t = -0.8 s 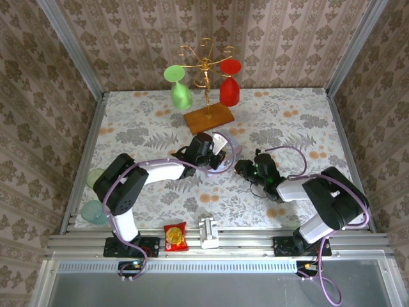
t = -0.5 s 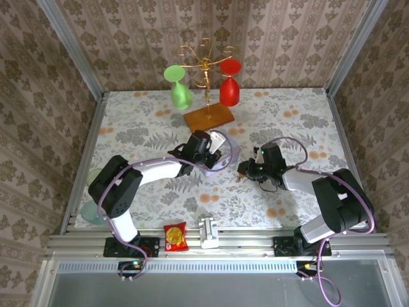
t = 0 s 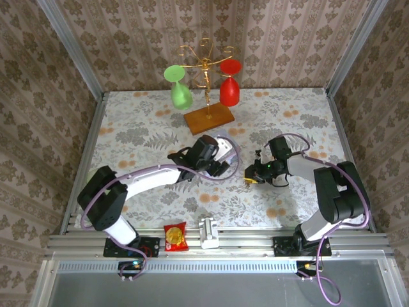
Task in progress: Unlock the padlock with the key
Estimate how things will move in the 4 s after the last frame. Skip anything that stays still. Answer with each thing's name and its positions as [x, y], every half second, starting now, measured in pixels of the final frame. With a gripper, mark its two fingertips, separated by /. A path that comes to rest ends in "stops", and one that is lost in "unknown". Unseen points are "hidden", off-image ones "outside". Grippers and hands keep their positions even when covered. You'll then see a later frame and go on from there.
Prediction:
light blue tin box: [219, 150] [219, 148] [219, 148] [216, 147] [210, 146] stops
robot's left gripper: [212, 149]/[225, 162] [202, 152]/[216, 168] [201, 153]/[216, 168] [197, 153]/[212, 168] [180, 151]/[199, 162] [177, 146]/[198, 157] [126, 143]/[150, 142] [117, 146]/[139, 145] [122, 145]/[144, 144]
robot's right gripper: [244, 177]/[245, 178] [246, 177]/[248, 178] [248, 179]/[250, 181] [252, 179]/[255, 181] [244, 172]/[248, 174] [246, 163]/[253, 166] [272, 138]/[295, 139] [276, 142]/[298, 144] [275, 143]/[296, 144]

